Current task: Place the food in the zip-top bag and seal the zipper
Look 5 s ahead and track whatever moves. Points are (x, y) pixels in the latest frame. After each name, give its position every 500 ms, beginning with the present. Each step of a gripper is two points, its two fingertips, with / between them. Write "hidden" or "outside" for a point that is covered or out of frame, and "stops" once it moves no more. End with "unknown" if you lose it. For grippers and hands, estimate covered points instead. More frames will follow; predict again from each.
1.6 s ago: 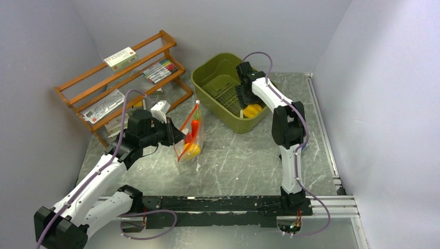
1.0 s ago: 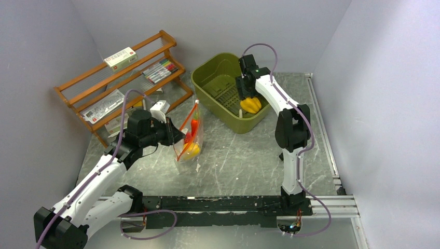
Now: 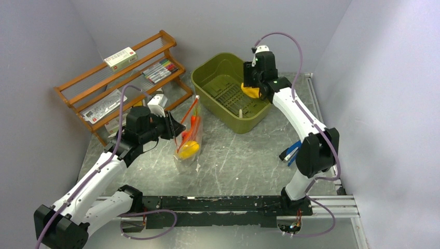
yellow bell pepper: (252, 90) (227, 95) (203, 100) (196, 108) (195, 116) (196, 125) (197, 132) (195, 134) (195, 136) (198, 137) (202, 138)
clear zip-top bag with orange zipper: (188, 133) (188, 134) (189, 136) (190, 136) (190, 136) (190, 136) (190, 136) (190, 136) (192, 136) (198, 137) (204, 139)
yellow oval toy fruit: (188, 149) (188, 150) (188, 150) (188, 150) (188, 151) (188, 151) (188, 151) (187, 152) (190, 152) (200, 150) (211, 149)
reddish toy peach: (186, 136) (187, 137) (188, 137) (189, 137) (189, 138) (190, 138) (190, 138) (190, 139) (191, 140) (193, 142) (196, 144)
robot's right gripper: (246, 79)/(258, 78) (237, 72)/(248, 72) (202, 88)/(211, 87) (188, 96)/(197, 95) (191, 105)/(200, 104) (192, 107)/(202, 106) (190, 111)/(202, 109) (193, 104)/(203, 103) (200, 111)/(210, 113) (200, 116)/(200, 116) (200, 119)/(200, 118)

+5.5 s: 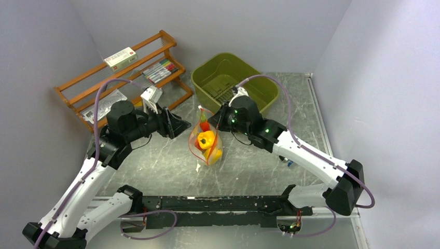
yellow bell pepper: (206, 140) (207, 139) (208, 137) (205, 145) (201, 155) (201, 156) (201, 156) (201, 156) (201, 156) (199, 157) (193, 158)
clear zip-top bag with orange zipper: (206, 139) (204, 138) (204, 138) (200, 143) (197, 148) (196, 149) (196, 149) (196, 149) (195, 150) (193, 150) (184, 149)
orange toy carrot: (204, 125) (206, 124) (208, 124) (208, 132) (209, 141) (209, 142) (209, 142) (209, 142) (209, 143) (207, 144) (202, 148)
yellow oval toy fruit: (214, 155) (211, 155) (209, 154) (198, 156) (187, 160) (185, 160) (185, 160) (185, 160) (185, 161) (183, 161) (177, 159)
reddish toy peach: (201, 143) (202, 142) (203, 141) (199, 143) (194, 146) stops
robot's left gripper: (181, 118)/(190, 123) (184, 123)/(194, 127) (189, 133)/(190, 133) (193, 125)/(194, 126) (195, 135)/(196, 136) (196, 135)/(196, 136) (196, 136)/(196, 137) (196, 137)/(196, 138) (196, 138)/(196, 139) (195, 138)/(196, 140) (194, 121)/(196, 139)
robot's right gripper: (208, 120)/(209, 120) (207, 118)/(208, 118) (209, 116)/(210, 117) (201, 125)/(206, 127) (217, 112)/(224, 108) (227, 128)/(230, 118) (225, 139)/(225, 125) (223, 137)/(223, 126) (222, 138)/(222, 129) (221, 133)/(221, 132) (206, 135)/(206, 134)

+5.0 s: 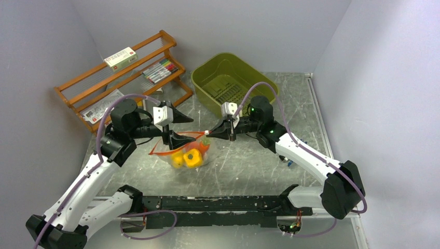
yellow bell pepper: (193, 158) (193, 158) (192, 159) (190, 160) (191, 160) (192, 160) (194, 159) (196, 159) (198, 159) (199, 159) (209, 158)
clear zip-top bag with orange zipper: (184, 149) (184, 149) (183, 149) (181, 150) (181, 151) (182, 151) (185, 152) (188, 152) (190, 153) (190, 153) (202, 151)
orange toy carrot: (201, 148) (201, 147) (201, 147) (199, 149) (200, 149) (202, 149) (204, 148) (206, 148) (207, 147) (210, 148) (221, 146)
yellow oval toy fruit: (177, 159) (177, 158) (177, 158) (175, 158) (175, 158) (176, 159) (178, 159) (179, 159) (181, 159) (182, 159) (192, 157)
reddish toy peach: (192, 148) (192, 148) (192, 148) (190, 147) (191, 148) (191, 149) (192, 149) (194, 149) (195, 149) (195, 149) (206, 147)
robot's left gripper: (194, 121)/(196, 138) (199, 128)/(199, 139) (203, 131)/(204, 138) (204, 134)/(204, 136) (202, 135)/(202, 137) (200, 137)/(200, 139) (198, 139)/(198, 141) (197, 141)/(197, 143) (198, 140)/(198, 142) (198, 139)/(198, 141) (195, 140)/(195, 142)
robot's right gripper: (206, 135)/(206, 134) (203, 134)/(203, 134) (201, 136)/(201, 135) (201, 136)/(201, 136) (202, 137)/(202, 136) (207, 137)/(207, 136) (213, 136)/(213, 135) (215, 141)/(215, 133) (203, 147)/(203, 136) (201, 139)/(201, 138) (214, 134)/(214, 133)

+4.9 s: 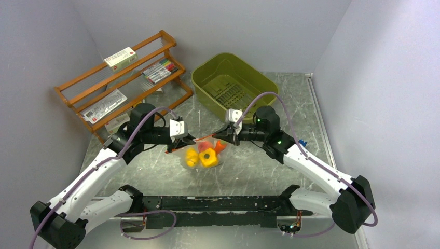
yellow bell pepper: (208, 158) (214, 154) (220, 154) (218, 154) (206, 154) (196, 147) (189, 130) (188, 144) (189, 145) stops
clear zip-top bag with orange zipper: (201, 151) (209, 147) (214, 146) (212, 146) (203, 146) (195, 140) (187, 125) (190, 139) (194, 147) (198, 152) (197, 154)
orange toy carrot: (220, 147) (226, 143) (233, 143) (231, 143) (220, 144) (211, 137) (202, 120) (205, 135) (208, 142) (208, 145) (208, 146)
yellow oval toy fruit: (192, 158) (197, 153) (203, 153) (200, 153) (188, 152) (179, 146) (175, 132) (173, 137) (175, 141) stops
reddish toy peach: (205, 147) (211, 144) (216, 143) (213, 143) (202, 144) (193, 138) (186, 123) (184, 130) (186, 133) stops
robot's left gripper: (195, 140)/(195, 142) (192, 139)/(192, 141) (188, 142)/(188, 144) (183, 142)/(184, 144) (175, 135)/(176, 137) (162, 124)/(163, 126) (157, 117)/(158, 119) (173, 146)/(175, 153) (172, 131)/(179, 143) (173, 142)/(183, 145) (176, 150)/(183, 150)
robot's right gripper: (212, 135)/(213, 134) (222, 128)/(222, 128) (230, 126)/(231, 126) (232, 128)/(233, 127) (225, 128)/(225, 128) (205, 120)/(205, 119) (197, 109)/(197, 108) (210, 144)/(210, 134) (215, 153)/(218, 131) (218, 138)/(229, 120) (218, 119)/(234, 106)

